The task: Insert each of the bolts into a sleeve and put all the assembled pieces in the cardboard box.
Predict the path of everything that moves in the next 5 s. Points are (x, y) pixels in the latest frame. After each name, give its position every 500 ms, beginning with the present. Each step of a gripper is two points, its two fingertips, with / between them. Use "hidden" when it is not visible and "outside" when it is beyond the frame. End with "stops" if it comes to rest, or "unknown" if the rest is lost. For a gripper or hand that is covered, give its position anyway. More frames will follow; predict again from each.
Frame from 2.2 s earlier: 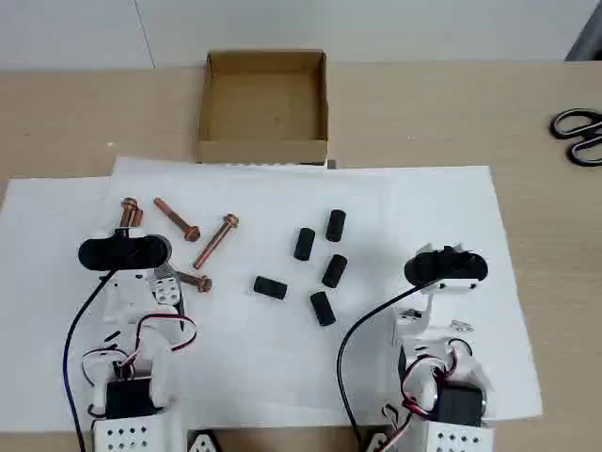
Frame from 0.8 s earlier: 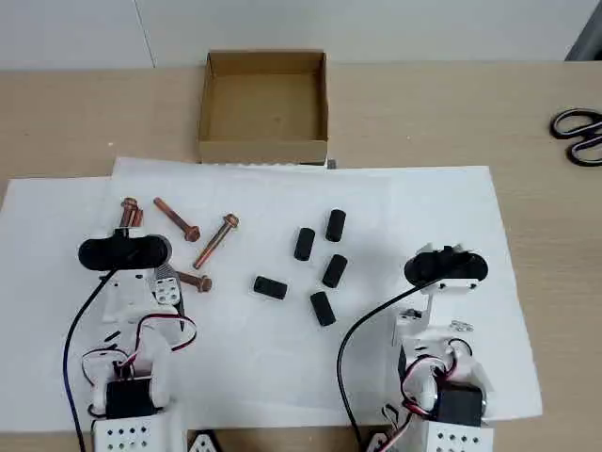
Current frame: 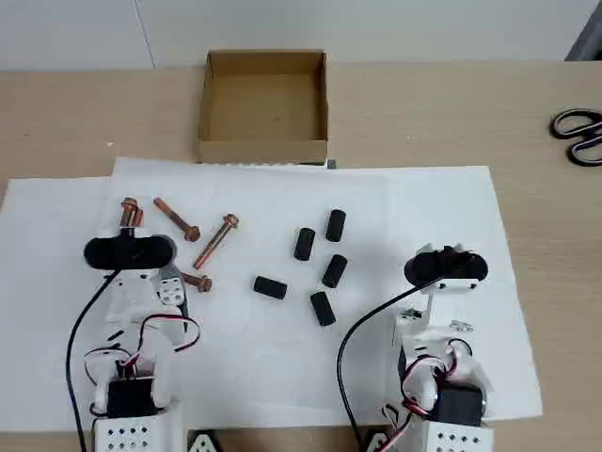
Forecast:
left gripper: (152, 240)/(161, 238) (142, 231)/(151, 229) (130, 207)/(141, 206) (121, 181)/(133, 181) (125, 190)/(137, 190) (127, 206)/(138, 206) (128, 220)/(139, 220) stops
right gripper: (419, 282)/(428, 282) (419, 282)/(428, 282) (418, 281)/(428, 281) (418, 276)/(428, 276) (420, 259)/(432, 260) (376, 233)/(392, 233) (331, 212)/(352, 210) (324, 217)/(353, 215) (323, 220)/(353, 219) (323, 223)/(353, 222) (324, 224)/(349, 223)

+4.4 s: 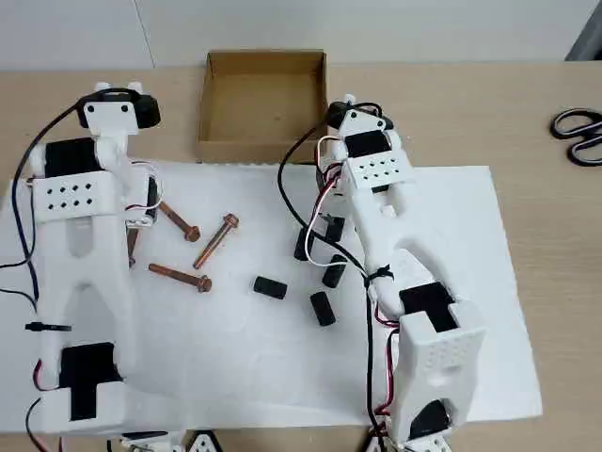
black sleeve: (336, 225) (335, 225) (334, 226) (339, 221) (360, 216) (423, 238) (452, 262) stops
left gripper: (128, 220)/(139, 220) (128, 220)/(139, 220) (128, 220)/(139, 220) (130, 239)/(146, 240) (136, 244)/(158, 246) (162, 224)/(189, 227) (201, 220)/(233, 228) (205, 223)/(236, 232) (204, 233)/(233, 242) (206, 236)/(231, 244) (210, 234)/(230, 242)
right gripper: (323, 222)/(354, 222) (323, 224)/(349, 223) (324, 225)/(345, 223) (330, 220)/(349, 218) (350, 215)/(371, 213) (413, 234)/(434, 237) (441, 257)/(464, 263) stops

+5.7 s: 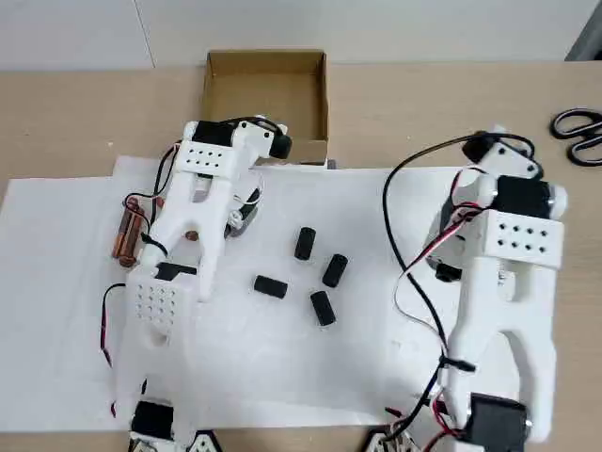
black sleeve: (451, 266) (404, 244) (379, 279) (349, 300) (307, 292) (273, 296) (267, 301) (266, 302) hidden hidden hidden
copper bolt: (218, 240) (204, 167) (166, 151) (154, 171) (176, 221) (214, 256) (230, 266) (233, 260) (241, 271) (251, 286) (255, 291)
left gripper: (215, 233)/(229, 238) (210, 182)/(223, 190) (161, 138)/(178, 140) (140, 159)/(157, 153) (151, 211)/(168, 198) (187, 239)/(204, 226) (206, 248)/(223, 236) (212, 246)/(230, 234) (225, 260)/(243, 251) (240, 278)/(259, 275) (244, 283)/(265, 281)
right gripper: (440, 261)/(463, 266) (392, 246)/(415, 246) (367, 287)/(390, 279) (338, 309)/(360, 297) (295, 302)/(317, 289) (261, 307)/(283, 292) (253, 309)/(277, 295) (252, 309)/(277, 296) stops

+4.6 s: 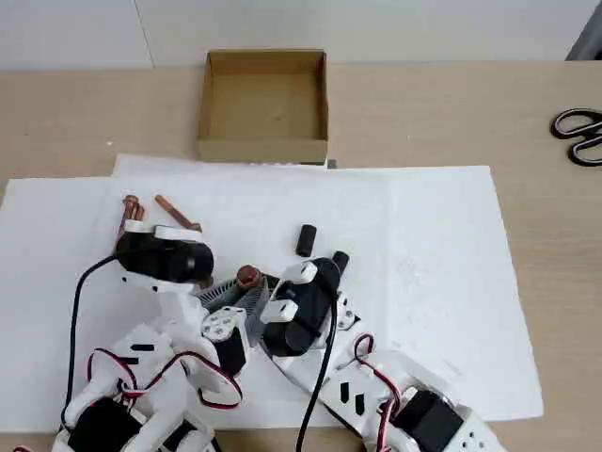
black sleeve: hidden hidden (262, 302) (290, 291) (317, 280) (339, 266) (342, 241) (311, 151) (294, 92) hidden hidden
copper bolt: (253, 289) (255, 291) (260, 298) hidden hidden hidden (341, 232) (310, 147) (293, 89) hidden hidden
left gripper: (243, 282)/(262, 280) (245, 283)/(266, 282) (235, 273)/(278, 283) (204, 266)/(236, 273) (173, 259)/(194, 262) (150, 252)/(161, 252) (160, 248)/(169, 248) stops
right gripper: (251, 313)/(274, 299) (252, 313)/(275, 299) (253, 313)/(275, 299) (280, 300)/(302, 288) (307, 286)/(328, 276) (329, 271)/(350, 261) (330, 244)/(353, 236) (301, 155)/(322, 149) (285, 98)/(304, 92) (291, 111)/(315, 105) (288, 121)/(317, 115)

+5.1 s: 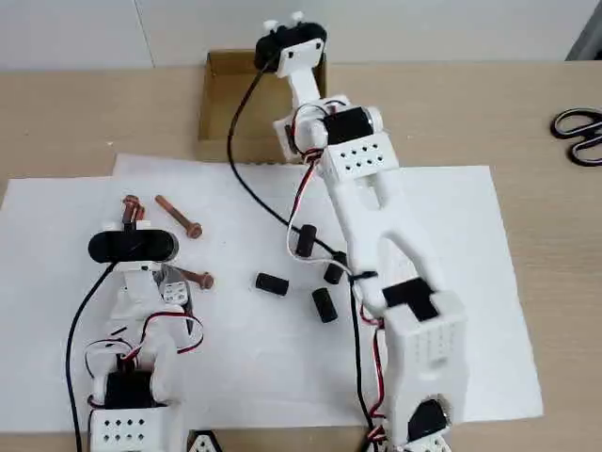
black sleeve: (306, 240) (306, 240) (306, 240) (306, 240) (305, 241) (305, 241) (305, 236) (307, 222) (321, 201) hidden (444, 300)
left gripper: (156, 248)/(165, 248) (156, 248)/(165, 248) (156, 248)/(165, 248) (156, 248)/(165, 248) (156, 248)/(165, 248) (156, 248)/(165, 248) (156, 248)/(165, 248) (156, 248)/(165, 248) (145, 240)/(154, 240) (134, 231)/(144, 228) (134, 242)/(146, 242)
right gripper: (287, 122)/(317, 117) (291, 173)/(321, 169) (288, 222)/(319, 216) (290, 239)/(319, 232) (291, 240)/(318, 234) (293, 241)/(316, 235) (294, 236)/(316, 231) (296, 222)/(317, 217) (324, 210)/(346, 208) (392, 265)/(414, 267) (432, 302)/(455, 307)

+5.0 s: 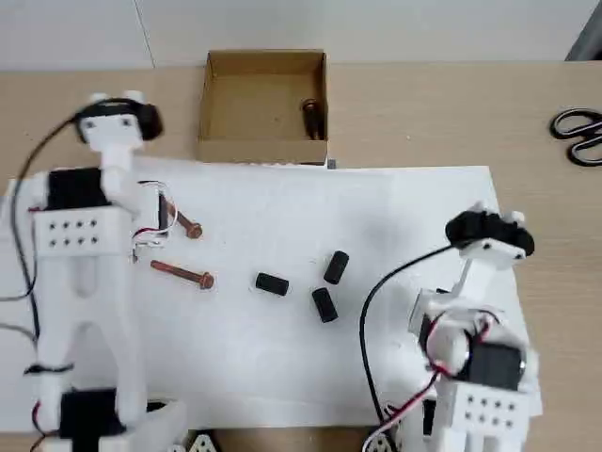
copper bolt: (183, 274) (183, 274) (183, 274) (183, 274) (183, 274) (183, 274) (183, 274) (182, 278) (182, 280) (182, 244) hidden
left gripper: (134, 242)/(146, 242) (141, 246)/(150, 254) (153, 268)/(154, 285) (163, 268)/(162, 292) (176, 260)/(175, 286) (182, 265)/(181, 291) (190, 261)/(187, 282) (191, 271)/(188, 287) (193, 274)/(191, 286) (193, 239)/(192, 252) (193, 231)/(200, 241)

